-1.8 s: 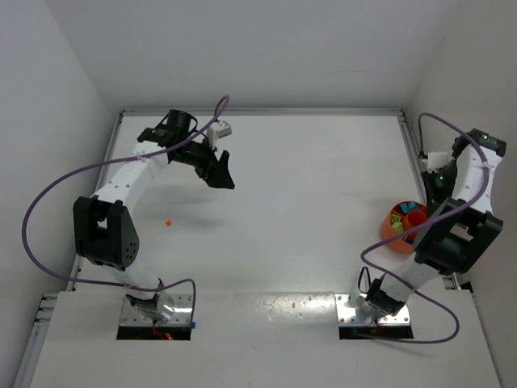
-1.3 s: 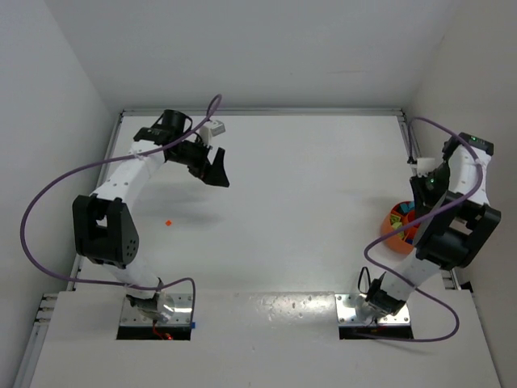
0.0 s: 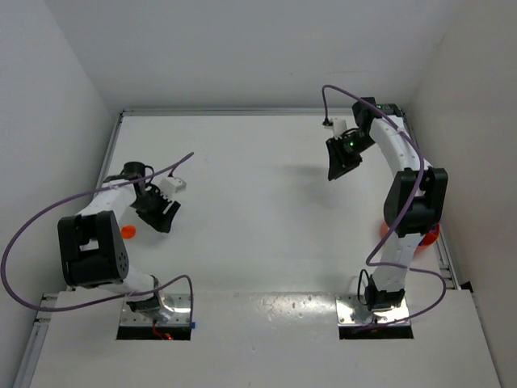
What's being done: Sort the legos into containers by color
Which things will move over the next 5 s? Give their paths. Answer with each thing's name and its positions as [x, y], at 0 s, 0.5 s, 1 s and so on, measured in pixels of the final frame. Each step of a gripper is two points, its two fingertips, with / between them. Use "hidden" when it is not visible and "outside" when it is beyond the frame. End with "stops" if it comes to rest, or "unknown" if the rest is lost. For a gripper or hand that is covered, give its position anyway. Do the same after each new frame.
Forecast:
tiny orange lego: hidden hidden hidden hidden hidden hidden hidden [334, 174] [377, 126] hidden hidden
robot's left gripper: [157, 220]/[169, 231] [164, 218]/[175, 228] [166, 218]/[174, 226] [167, 218]/[172, 224] [168, 220]/[172, 224] [171, 222]/[172, 223] [201, 180]/[201, 180] [204, 164]/[204, 164] [189, 161]/[203, 146] [155, 164]/[176, 158] [172, 171]/[193, 171]
robot's right gripper: [329, 179]/[333, 178] [327, 180]/[330, 179] [328, 183]/[331, 182] [328, 184]/[332, 183] [329, 184]/[332, 183] [320, 182]/[323, 181] [290, 177]/[293, 176] [262, 151]/[267, 149] [259, 151]/[269, 148] [297, 139]/[310, 136] [348, 109]/[354, 109]

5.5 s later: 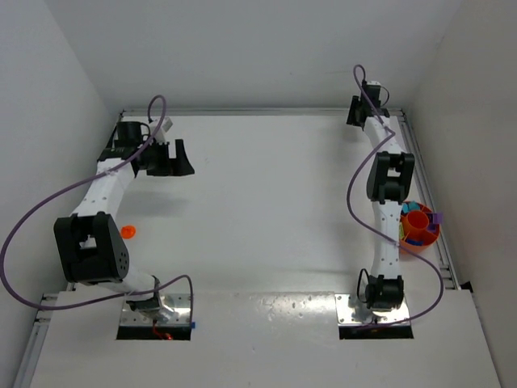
tiny orange lego: hidden hidden hidden hidden hidden hidden [354, 143] [378, 149] [412, 190] [415, 218] [422, 226]
robot's left gripper: [173, 170]/[194, 171] [177, 174]/[197, 173] [178, 175]/[197, 174] [177, 177]/[196, 174] [176, 177]/[195, 173] [177, 176]/[195, 173] [175, 173]/[194, 170] [174, 172]/[193, 172] [178, 172]/[197, 173] [184, 166]/[203, 168] [183, 168]/[202, 170]
robot's right gripper: [353, 121]/[362, 122] [365, 117]/[373, 119] [364, 119]/[371, 121] [364, 120]/[370, 121] [367, 121]/[369, 122] [363, 130]/[365, 131] [350, 139]/[352, 139] [379, 143]/[381, 143] [413, 190]/[415, 189] [413, 217]/[415, 216] [421, 224]/[423, 224]

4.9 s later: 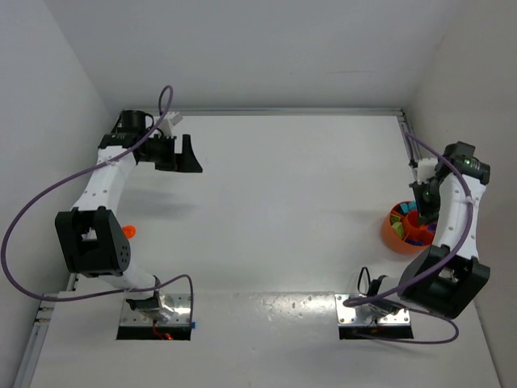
round orange lego piece: [127, 232] [127, 232] [127, 232] [127, 232] [127, 232] [127, 232] [127, 232] [127, 232] [127, 232] [133, 229] [141, 225]
robot's left gripper: [183, 168]/[202, 170] [183, 168]/[202, 170] [182, 168]/[202, 170] [182, 168]/[202, 170] [160, 169]/[183, 172] [116, 217]/[143, 216] [110, 232]/[137, 231] [117, 232]/[139, 232] [119, 230]/[139, 231] [122, 233]/[134, 234] [137, 224]/[147, 226]
robot's right gripper: [421, 223]/[423, 223] [421, 221]/[423, 221] [419, 216]/[421, 216] [416, 215]/[425, 215] [404, 188]/[410, 187] [330, 176]/[333, 174] [315, 187]/[318, 185] [318, 192]/[322, 190] stops

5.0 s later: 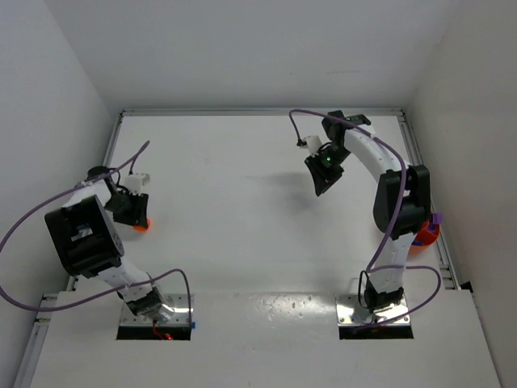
round orange lego piece: [141, 225] [182, 197] [217, 190] [233, 187] [238, 190] [239, 192] [240, 195] [262, 189] [381, 173] [420, 212] [422, 220]
robot's left gripper: [137, 224]/[147, 226] [175, 198]/[183, 202] [212, 189]/[218, 195] [229, 186]/[235, 191] [234, 189]/[241, 194] [234, 188]/[240, 193] [233, 190]/[240, 195] [217, 178]/[233, 191] [193, 170]/[212, 183] [194, 174]/[211, 185] [195, 177]/[211, 187]
robot's right gripper: [317, 195]/[321, 192] [293, 194]/[295, 193] [261, 190]/[263, 194] [252, 178]/[257, 192] [244, 168]/[248, 183] [238, 182]/[242, 193] [237, 190]/[237, 190] [258, 184]/[259, 184] [376, 170]/[376, 170] [417, 209]/[417, 209] [420, 221]/[420, 221]

